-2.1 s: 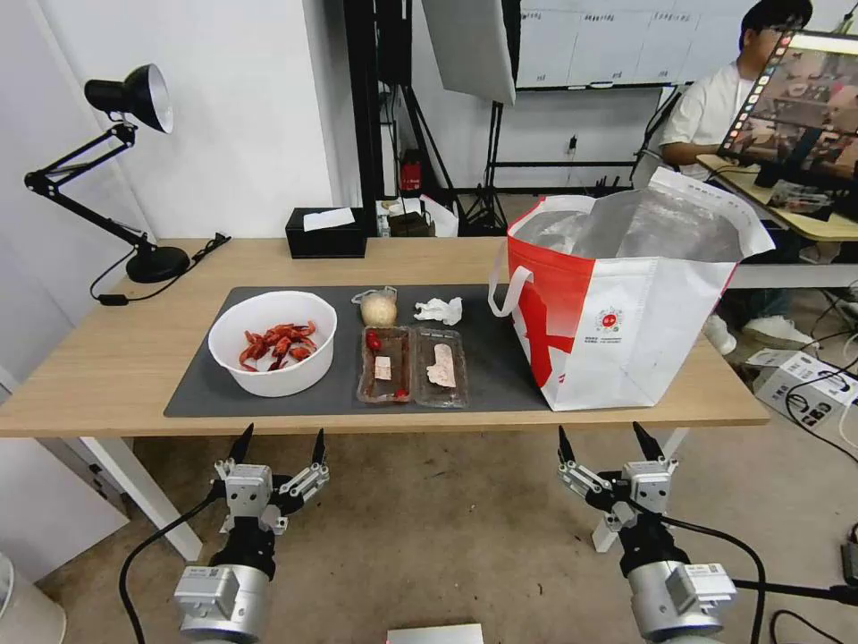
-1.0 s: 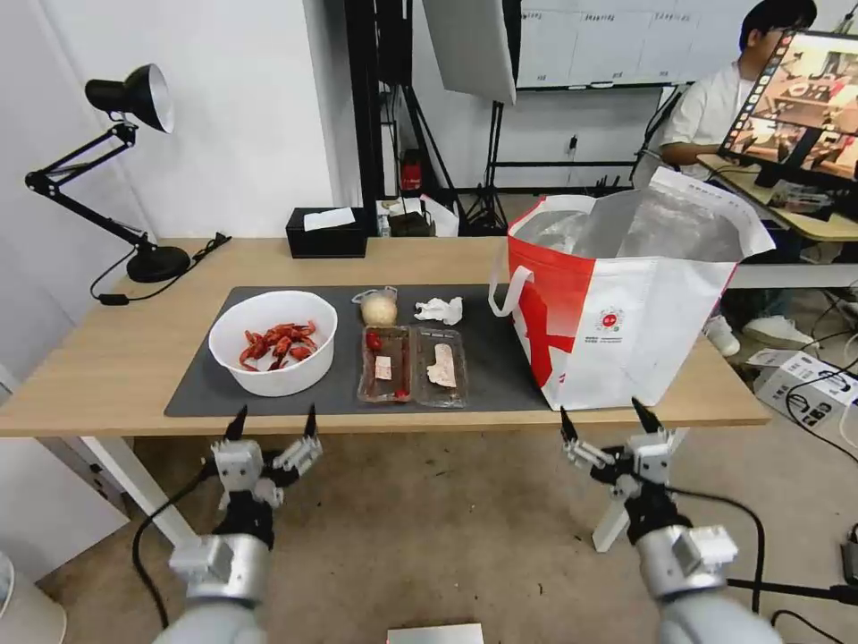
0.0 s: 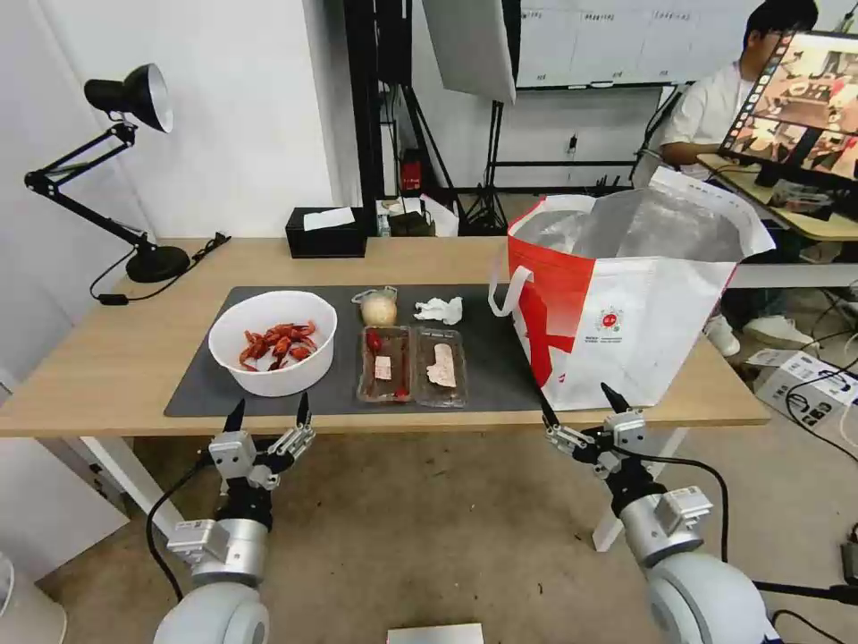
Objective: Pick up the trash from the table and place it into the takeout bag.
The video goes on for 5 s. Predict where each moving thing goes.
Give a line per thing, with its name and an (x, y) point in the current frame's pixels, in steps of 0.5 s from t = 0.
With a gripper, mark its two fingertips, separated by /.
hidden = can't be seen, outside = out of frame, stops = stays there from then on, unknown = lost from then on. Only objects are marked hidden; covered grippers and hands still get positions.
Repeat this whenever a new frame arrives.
robot's left gripper: (241, 403)/(305, 394) (238, 406)/(303, 398) (234, 417)/(300, 409) (222, 421)/(290, 411) (221, 428)/(289, 419) stops
robot's right gripper: (606, 386)/(544, 398) (548, 390)/(521, 358) (495, 401)/(484, 351) (453, 410)/(442, 361) (453, 413)/(442, 365) (447, 412)/(433, 364) (439, 410)/(424, 363) (436, 411)/(421, 363) (434, 408)/(420, 361) (435, 407)/(420, 360) (437, 401)/(422, 354)

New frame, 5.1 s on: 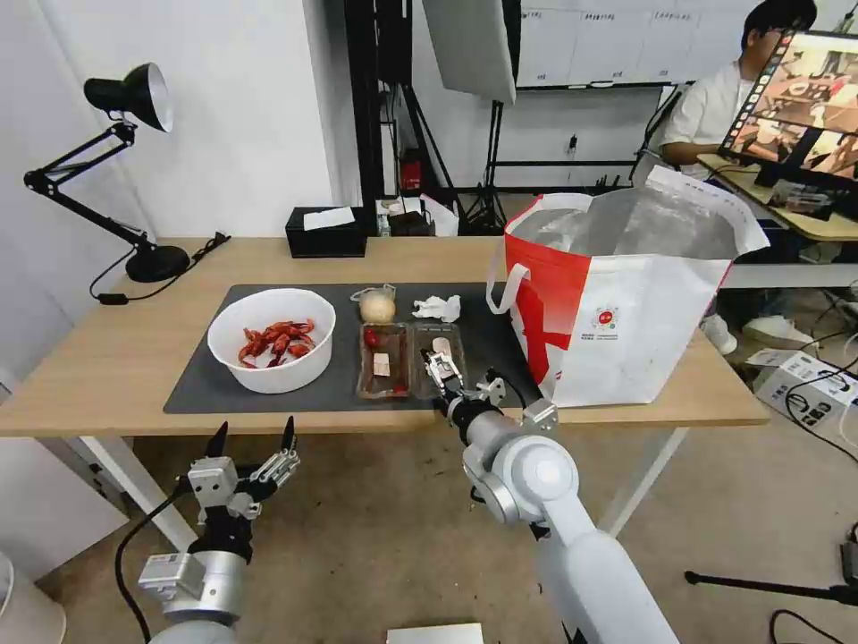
clear plastic clamshell container: (412, 361) (412, 358) (414, 353) (407, 348) (396, 347) (387, 352) stops
robot's right gripper: (437, 399)/(422, 353) (438, 391)/(423, 345) (447, 374)/(421, 337) (452, 350)/(419, 319) (441, 347)/(405, 318) (388, 365)/(349, 337) (375, 374)/(335, 346) (412, 313)/(362, 307) (393, 281)/(371, 294) (374, 310)/(374, 310) (373, 326)/(373, 326)

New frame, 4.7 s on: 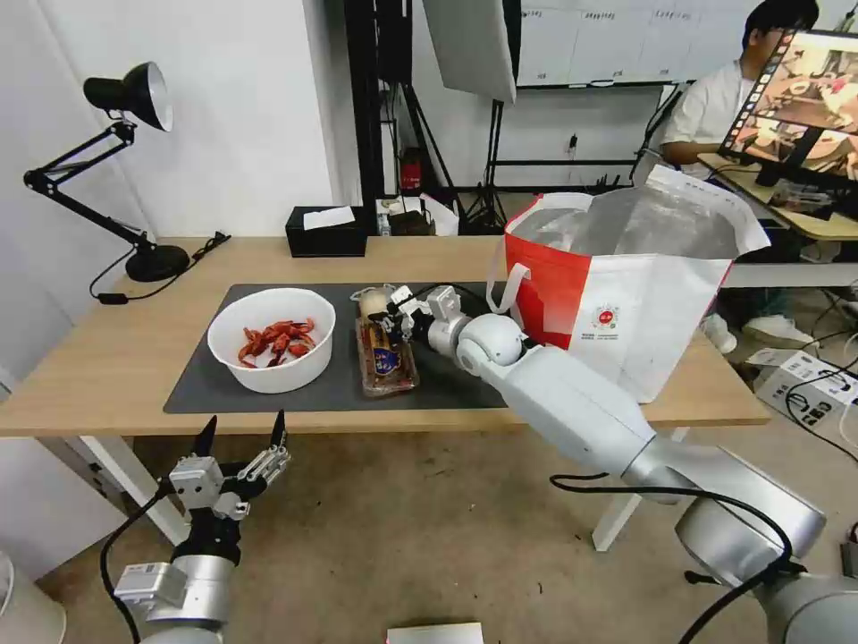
robot's left gripper: (213, 421)/(282, 413) (212, 422)/(281, 414) (218, 414)/(286, 406) (305, 388)/(347, 370) (331, 388)/(361, 362) (340, 377)/(372, 352) (346, 378)/(377, 353) (349, 376)/(379, 350) (358, 372)/(389, 345) stops
robot's right gripper: (372, 315)/(372, 315) (375, 332)/(375, 332) (377, 307)/(377, 307) (396, 275)/(396, 275) (379, 285)/(379, 285) (382, 281)/(382, 281) (384, 285)/(384, 285) (384, 289)/(383, 289) (387, 287)/(387, 287) (383, 298)/(383, 298) (368, 318)/(368, 318)

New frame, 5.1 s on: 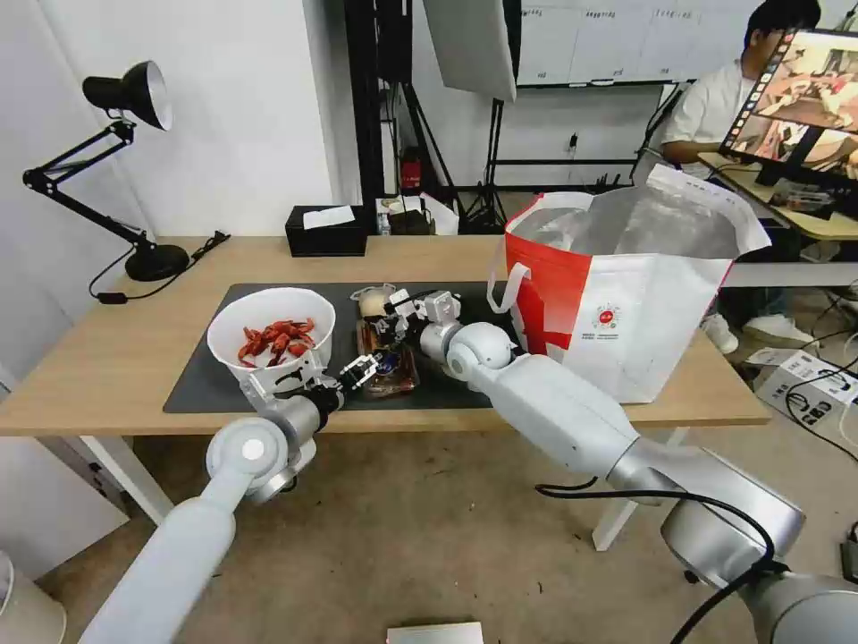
clear plastic clamshell container: (387, 356) (389, 356) (390, 353) (393, 346) (395, 339) (381, 270) (413, 192) (489, 184) (572, 193) hidden hidden
robot's left gripper: (361, 372)/(385, 351) (363, 371)/(384, 353) (374, 366)/(379, 362) (377, 365)/(377, 365) (382, 351)/(382, 351) (368, 303)/(368, 303) (383, 208)/(383, 208) (511, 158)/(511, 157) (593, 195)/(593, 195) (608, 213)/(627, 214) (588, 206)/(647, 207)
robot's right gripper: (367, 319)/(367, 319) (370, 326)/(370, 326) (373, 325)/(373, 325) (377, 313)/(377, 313) (436, 288)/(417, 293) (520, 345)/(470, 360) (562, 405)/(500, 420) (585, 447)/(518, 456) (589, 459)/(520, 466) (604, 453)/(534, 459) (613, 446)/(542, 452)

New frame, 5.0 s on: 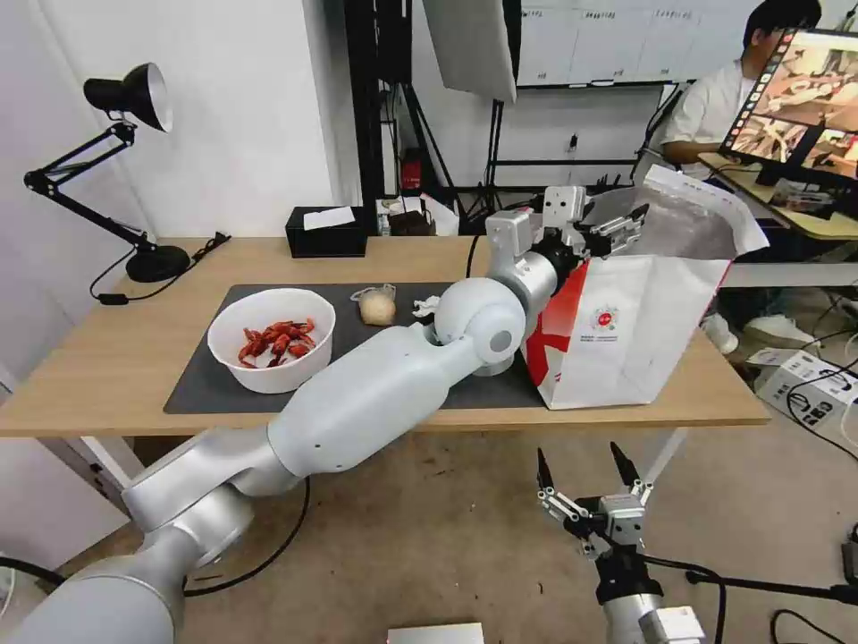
robot's left gripper: (588, 206)/(647, 207) (485, 180)/(551, 183) (315, 281)/(375, 299) (237, 388)/(300, 402) (214, 429)/(278, 437) (214, 433)/(278, 442) (219, 425)/(283, 434) (214, 423)/(278, 431) (211, 421)/(274, 428) (217, 432)/(280, 438) (220, 429)/(282, 436)
robot's right gripper: (613, 446)/(542, 452) (610, 439)/(538, 445) (594, 425)/(524, 434) (592, 420)/(524, 428) (573, 439)/(510, 449) (558, 423)/(495, 437) (515, 350)/(452, 372) (459, 319)/(403, 335) (457, 293)/(403, 291) (461, 291)/(410, 290) (467, 297)/(420, 298)

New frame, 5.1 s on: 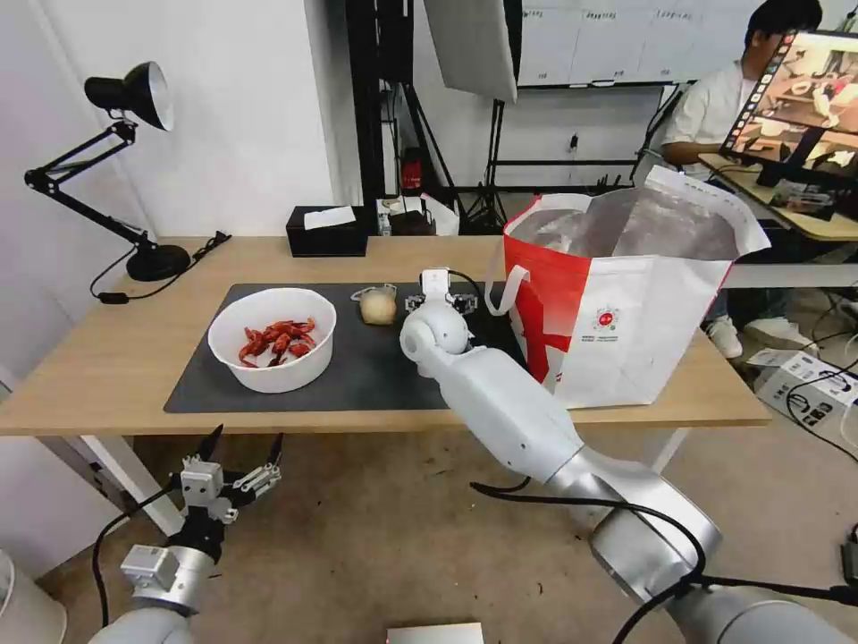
crumpled white tissue: hidden hidden hidden hidden hidden (449, 267) (471, 251) (519, 228) (567, 205) (606, 187) hidden
robot's left gripper: (219, 429)/(282, 435) (221, 428)/(283, 435) (224, 429)/(286, 436) (229, 430)/(291, 437) (233, 431)/(294, 437) (230, 430)/(292, 436) (232, 432)/(294, 438) (235, 435)/(298, 442) (240, 437)/(302, 444) stops
robot's right gripper: (468, 296)/(421, 297) (468, 297)/(423, 299) (467, 302)/(422, 304) (461, 307)/(430, 309) (445, 310)/(440, 310) (450, 273)/(450, 273) (473, 258)/(472, 258) (526, 179)/(526, 179) (609, 169)/(608, 169) (627, 200)/(596, 197) (654, 205)/(583, 200)

